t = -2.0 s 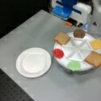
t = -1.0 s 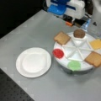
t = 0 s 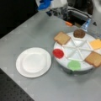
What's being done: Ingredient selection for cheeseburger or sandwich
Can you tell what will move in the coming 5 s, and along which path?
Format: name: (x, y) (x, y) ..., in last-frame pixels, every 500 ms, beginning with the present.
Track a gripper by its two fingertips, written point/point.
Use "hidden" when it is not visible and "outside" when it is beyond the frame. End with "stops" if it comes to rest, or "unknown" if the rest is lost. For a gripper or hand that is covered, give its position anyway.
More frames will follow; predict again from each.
robot gripper: (50, 15)/(62, 17) (50, 21)/(60, 19) (52, 27)/(60, 22) (53, 31)/(59, 26) (53, 34)/(59, 28) (55, 36)/(61, 30) (55, 38)/(62, 31) (56, 38)/(62, 32) (56, 38)/(63, 32) (57, 38)/(62, 33) (57, 37)/(61, 33)

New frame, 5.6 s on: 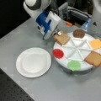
toast bread slice: (62, 38) (59, 35) (56, 33) (49, 32) (43, 35) (36, 40) (30, 44) (29, 50) (29, 53) (30, 56) (30, 57)
robot gripper: (58, 35)/(60, 34) (56, 33)/(57, 31) (53, 30)/(54, 29) (46, 29)/(48, 28) (40, 32)/(41, 32) (33, 37)/(35, 36) (27, 42)/(29, 41) (26, 47)/(28, 46) (26, 50)/(28, 50) (27, 53)/(29, 52) (27, 54)/(29, 53)

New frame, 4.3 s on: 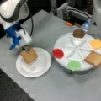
toast bread slice: (29, 55) (30, 56) (30, 57) (31, 59) (32, 63) stops
robot gripper: (27, 52)/(29, 52) (27, 54)/(29, 53) (27, 55)/(30, 54) (27, 55)/(30, 54) (27, 55)/(31, 53) (25, 54)/(31, 52) (24, 53)/(31, 50) (24, 49)/(31, 47) (29, 44)/(37, 44) (39, 38)/(50, 41) (54, 36)/(66, 42)

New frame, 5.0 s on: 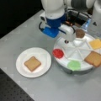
robot gripper: (54, 36)/(66, 42) (61, 36)/(73, 43) (69, 39)/(82, 45) (72, 39)/(84, 46) (71, 42)/(84, 48) (70, 44)/(83, 50) (71, 45)/(83, 51) (72, 46)/(84, 52) (73, 47)/(85, 53) (73, 47)/(84, 52) (74, 48)/(83, 52)

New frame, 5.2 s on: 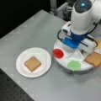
toast bread slice: (94, 59) (94, 59) (94, 59) (94, 59) (95, 57) (97, 53) (98, 48) (97, 46) (97, 46) (96, 45) (96, 45)
red tomato slice: (58, 53) (58, 53) (58, 53) (58, 54) (59, 56) (63, 59) (67, 62) (69, 63) (70, 64) (72, 64) (72, 65)
green lettuce leaf: (74, 65) (74, 65) (74, 65) (75, 65) (77, 66) (84, 65) (90, 63) (92, 62) (92, 62) (93, 61) (93, 61)
robot gripper: (74, 48)/(82, 52) (74, 48)/(82, 52) (74, 48)/(83, 52) (74, 48)/(83, 52) (74, 48)/(84, 51) (73, 48)/(84, 49) (72, 48)/(84, 47) (71, 48)/(84, 46) (71, 48)/(83, 46) (71, 49)/(83, 47) (72, 50)/(83, 46)

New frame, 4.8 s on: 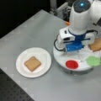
toast bread slice: (96, 45) (96, 45) (96, 44) (95, 42) (94, 41) (93, 39) stops
red tomato slice: (72, 65) (72, 65) (73, 65) (75, 65) (78, 65) (81, 65) stops
green lettuce leaf: (93, 61) (93, 61) (93, 61) (95, 59) (96, 57) (98, 55) stops
brown burger patty: hidden (62, 38) (62, 38) (60, 39) (59, 41) (58, 43) stops
robot gripper: (71, 49)/(83, 47) (73, 51)/(83, 46) (73, 51)/(83, 45) (74, 52)/(82, 45) (74, 52)/(82, 44) (73, 51)/(81, 43) (70, 46)/(81, 39) (68, 43)/(80, 37) (66, 40)/(80, 36) (63, 37)/(79, 35) (59, 33)/(74, 34)

